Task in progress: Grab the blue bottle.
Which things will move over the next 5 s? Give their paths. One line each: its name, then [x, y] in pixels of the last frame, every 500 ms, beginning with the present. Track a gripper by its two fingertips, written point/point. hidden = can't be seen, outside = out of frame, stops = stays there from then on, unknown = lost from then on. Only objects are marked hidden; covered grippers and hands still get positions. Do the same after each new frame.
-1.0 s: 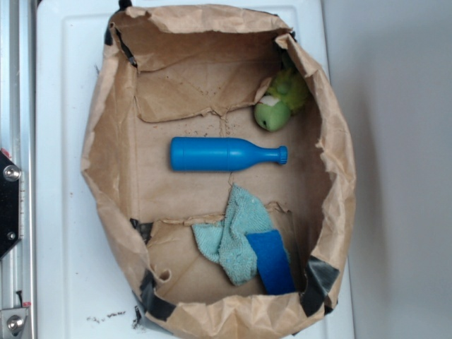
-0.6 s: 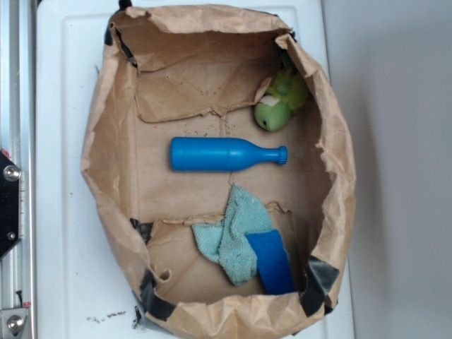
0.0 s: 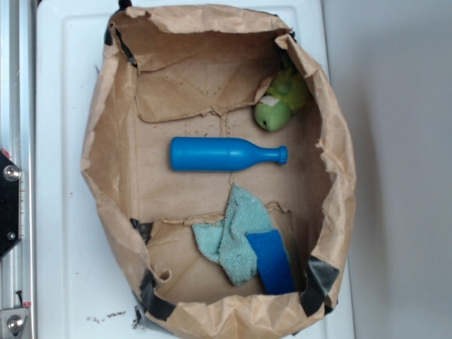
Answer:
blue plastic bottle: [223, 154] [223, 154] [223, 154] [223, 154] [223, 154] [223, 154] [224, 158] [224, 163] [225, 160] [226, 157] [215, 159]
black robot gripper: outside outside [237, 192]/[246, 113] [217, 196]/[230, 119] [205, 202]/[220, 127] [205, 202]/[220, 127] [206, 201]/[219, 130] [209, 200]/[218, 133] [215, 184]/[220, 140] [216, 177]/[222, 139] [208, 179]/[215, 140]

